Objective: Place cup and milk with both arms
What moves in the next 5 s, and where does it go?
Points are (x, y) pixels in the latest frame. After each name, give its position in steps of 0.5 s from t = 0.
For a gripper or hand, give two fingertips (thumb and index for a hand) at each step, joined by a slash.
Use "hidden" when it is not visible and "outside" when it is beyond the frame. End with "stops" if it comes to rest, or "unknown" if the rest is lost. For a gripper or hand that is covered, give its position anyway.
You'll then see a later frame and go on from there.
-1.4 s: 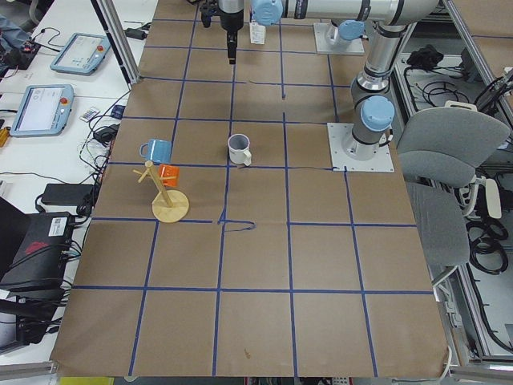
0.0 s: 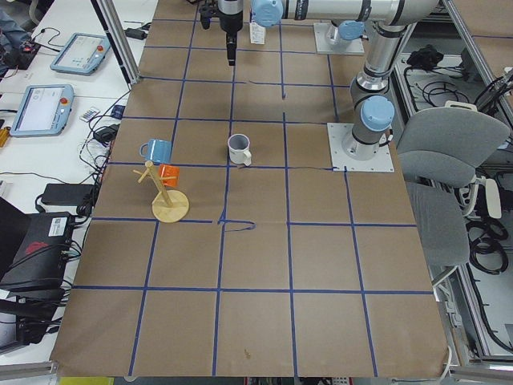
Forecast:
person's hand: outside outside outside (76, 42)/(77, 48) (38, 32)/(32, 37) outside outside outside outside outside outside
robot's left gripper: (233, 66)/(233, 49) (233, 66)/(233, 50) (233, 66)/(233, 50) (233, 67)/(233, 50) (233, 67)/(233, 51) (234, 71)/(234, 54) (229, 92)/(232, 75) (235, 134)/(239, 117) (244, 146)/(247, 131) (243, 141)/(243, 140) (235, 134)/(236, 133)

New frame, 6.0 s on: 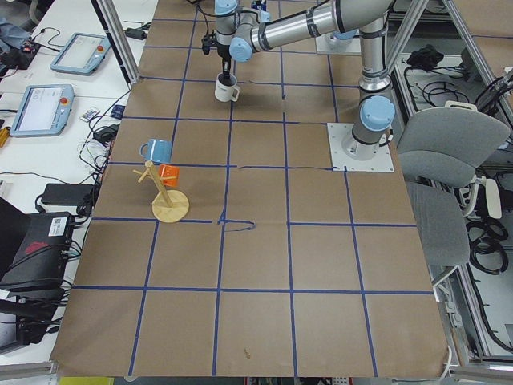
white mug: (226, 87) (236, 79) (239, 75) stops
blue and white milk carton: (257, 23) hidden hidden hidden hidden hidden (235, 36) (234, 47) (234, 52) stops
robot's left gripper: (230, 77)/(230, 76) (240, 68)/(240, 67) (238, 69)/(239, 63) (222, 71)/(223, 56) (224, 75)/(226, 59) (236, 62)/(239, 46) (243, 60)/(245, 44) (239, 59)/(240, 43) (238, 60)/(239, 44) stops
robot's right gripper: (259, 7)/outside (261, 10)/outside (261, 13)/(263, 2) (259, 14)/(260, 7) (254, 8)/(254, 4) (244, 9)/(245, 6) (237, 27)/(238, 24) (237, 40)/(237, 37) (237, 45)/(237, 41) (232, 44)/(233, 36) (231, 24)/(232, 15)

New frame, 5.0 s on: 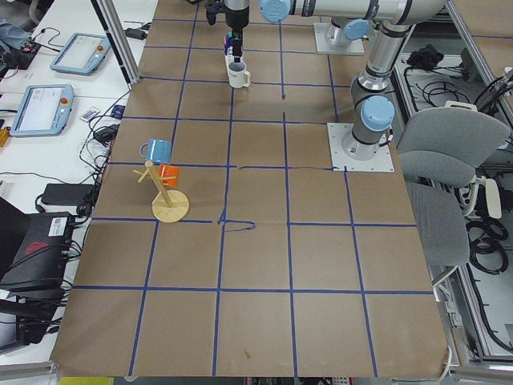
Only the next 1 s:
robot's right gripper: (231, 23)/(233, 14) (240, 0)/outside outside

